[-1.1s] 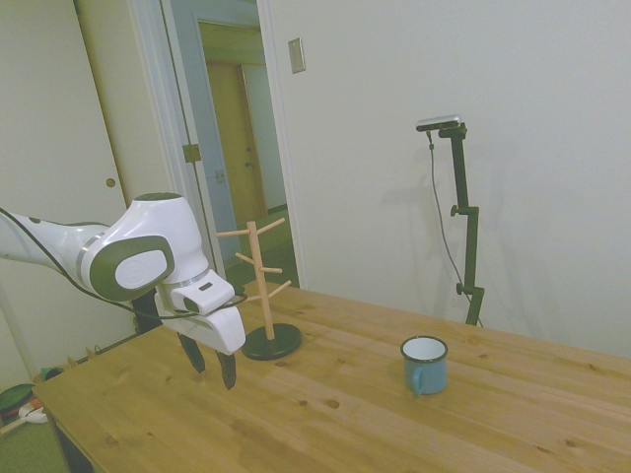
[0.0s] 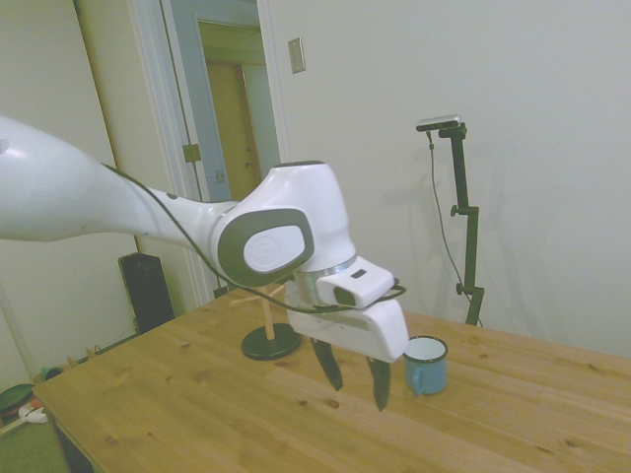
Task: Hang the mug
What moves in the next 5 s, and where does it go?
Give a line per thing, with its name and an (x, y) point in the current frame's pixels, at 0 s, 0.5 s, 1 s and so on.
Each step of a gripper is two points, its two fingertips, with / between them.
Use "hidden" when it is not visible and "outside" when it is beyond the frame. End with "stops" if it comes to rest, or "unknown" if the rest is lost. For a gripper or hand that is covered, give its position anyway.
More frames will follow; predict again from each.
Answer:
blue enamel mug: (425, 366) (425, 366) (425, 366) (425, 366) (425, 366) (425, 366) (426, 365) (428, 364) (409, 344) (347, 297) (319, 275)
gripper: (378, 402)/(338, 385) (453, 377)/(407, 362) (464, 354)/(421, 341) (471, 355)/(429, 344) (473, 366)/(432, 355) (466, 367)/(433, 358) (457, 373)/(440, 368) (447, 370)/(447, 370) (433, 343)/(433, 343) (361, 300)/(361, 300) (338, 279)/(338, 279)

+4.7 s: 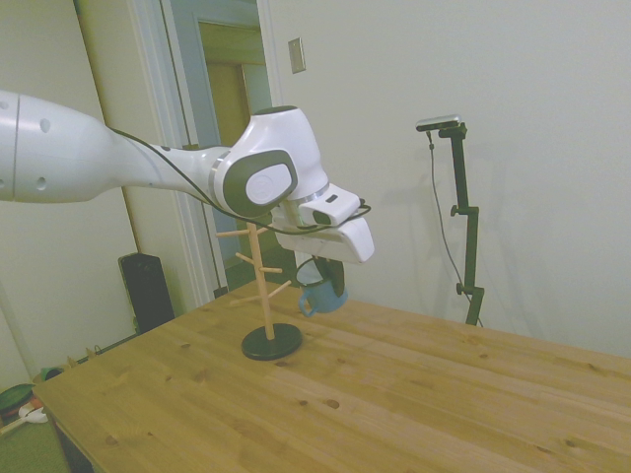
blue enamel mug: (320, 286) (318, 268) (312, 258) (304, 253) (298, 255) (299, 256) (296, 258) (291, 260) (290, 265) (288, 265) (278, 288)
gripper: (338, 290)/(338, 290) (335, 271)/(335, 271) (324, 262)/(324, 262) (317, 257)/(317, 257) (312, 258)/(312, 258) (316, 264)/(316, 264) (308, 259)/(308, 259) (303, 263)/(303, 263) (305, 268)/(305, 268) (301, 268)/(301, 268) (304, 266)/(301, 264)

